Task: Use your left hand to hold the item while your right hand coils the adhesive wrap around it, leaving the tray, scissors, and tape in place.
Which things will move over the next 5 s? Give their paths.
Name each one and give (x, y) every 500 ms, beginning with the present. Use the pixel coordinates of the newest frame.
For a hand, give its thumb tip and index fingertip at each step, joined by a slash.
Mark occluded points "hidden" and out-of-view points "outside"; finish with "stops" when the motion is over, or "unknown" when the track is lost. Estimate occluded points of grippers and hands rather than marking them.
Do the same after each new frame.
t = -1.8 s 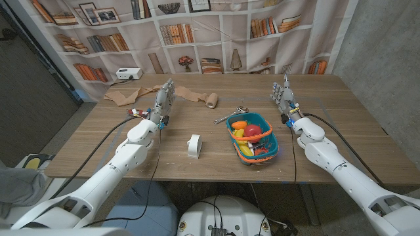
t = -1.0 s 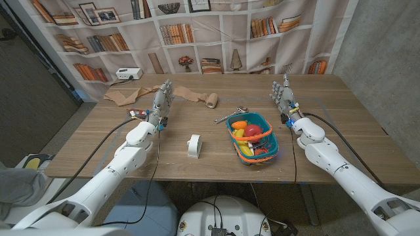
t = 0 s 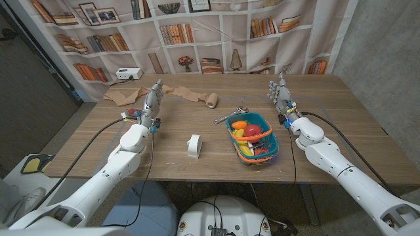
left robot hand: (161, 79)/(161, 81) (162, 80)/(160, 79) (164, 80)/(158, 78) (165, 80)/(157, 75) (166, 79)/(156, 73) (167, 79)/(155, 71) (168, 79)/(156, 70) (168, 80)/(155, 69) (166, 81)/(153, 69) stops
right robot hand: (282, 73)/(271, 82) (283, 74)/(272, 82) (285, 74)/(274, 82) (285, 73)/(274, 81) (285, 72)/(274, 80) (287, 72)/(276, 80) stops

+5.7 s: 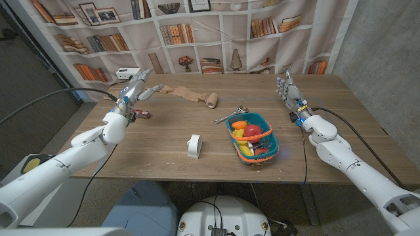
left robot hand: (163, 85)/(152, 69) (162, 88)/(151, 69) (161, 89)/(151, 69) (160, 90)/(152, 71) (159, 91)/(152, 73) (157, 93)/(150, 74) (154, 95)/(147, 75) (151, 96)/(145, 76) (149, 97)/(144, 77) stops

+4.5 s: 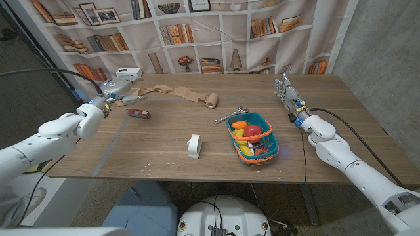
left robot hand: (146, 98)/(143, 79) (146, 98)/(142, 80) (143, 99)/(142, 81) (141, 100)/(142, 83) (139, 102)/(142, 85) (137, 103)/(142, 87) (135, 105)/(140, 88) (133, 106)/(139, 90) (132, 106)/(137, 90) stops

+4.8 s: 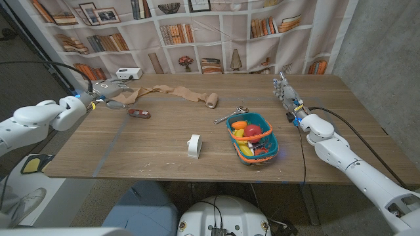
left robot hand: (129, 107)/(135, 92) (129, 108)/(135, 94) (130, 110)/(136, 96) (131, 111)/(136, 97) (131, 112)/(137, 98) (132, 112)/(137, 100) (131, 113)/(137, 101) (131, 114)/(136, 102) (131, 116)/(136, 103) stops

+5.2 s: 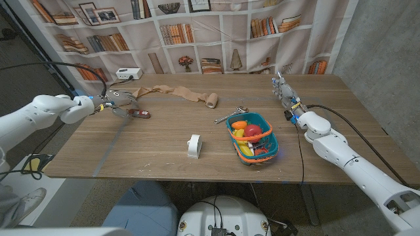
red utility knife: (138, 113) (138, 113) (138, 113) (139, 113) (139, 114) (139, 115) (140, 114) (140, 107) (140, 100) (141, 98) (142, 96)
left robot hand: (133, 118)/(137, 107) (133, 119)/(137, 108) (134, 119)/(137, 109) (135, 119)/(136, 109) (135, 119)/(137, 110) (135, 119)/(138, 111) (135, 118)/(138, 109) (135, 111)/(138, 103) (136, 106)/(139, 97) (138, 103)/(139, 94) (140, 101)/(139, 92)

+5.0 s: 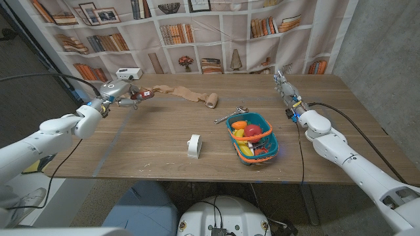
right robot hand: (279, 71)/(274, 75) (274, 70)/(273, 74) (269, 69)/(270, 71) (262, 69)/(265, 66) (255, 70)/(260, 64) (247, 73)/(255, 64) (244, 75)/(252, 65) (242, 77)/(250, 66) (241, 78)/(248, 67) (239, 79)/(247, 67) (236, 80)/(245, 69)

